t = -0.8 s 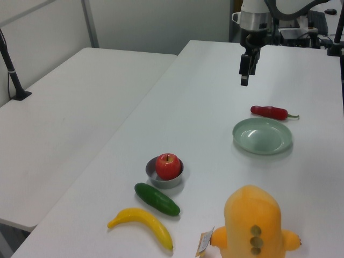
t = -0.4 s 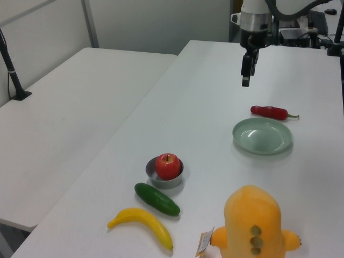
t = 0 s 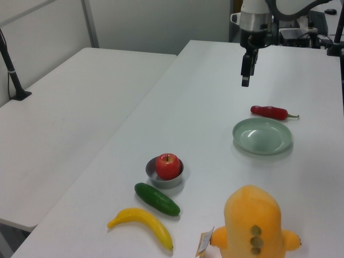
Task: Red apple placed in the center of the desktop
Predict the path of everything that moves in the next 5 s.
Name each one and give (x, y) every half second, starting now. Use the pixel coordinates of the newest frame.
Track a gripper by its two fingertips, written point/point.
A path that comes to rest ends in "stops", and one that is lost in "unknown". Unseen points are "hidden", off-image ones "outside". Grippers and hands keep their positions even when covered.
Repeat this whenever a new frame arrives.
red apple: (168, 167) (168, 167) (168, 167) (168, 167) (168, 167) (168, 167) (167, 167) (165, 166) (163, 142) (175, 106) (206, 92)
gripper: (250, 76)/(245, 87) (223, 81)/(220, 92) (189, 100)/(185, 112) (175, 126)/(168, 140) (169, 143)/(161, 160) (170, 151)/(163, 169) (170, 155)/(164, 174) (168, 159)/(164, 174) (161, 142)/(155, 156) (176, 96)/(170, 108) (213, 86)/(206, 98)

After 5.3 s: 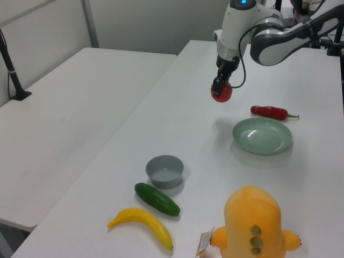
red apple: (221, 91) (223, 103) (221, 107) (220, 105) (223, 108) stops
gripper: (224, 85)/(217, 96) (227, 97)/(220, 108) (224, 101)/(217, 111) (223, 99)/(216, 110) (224, 97)/(215, 111) (229, 76)/(218, 89) (251, 58)/(239, 69) (259, 64)/(250, 75) (260, 63)/(250, 74) (257, 63)/(247, 72) (255, 64)/(247, 74)

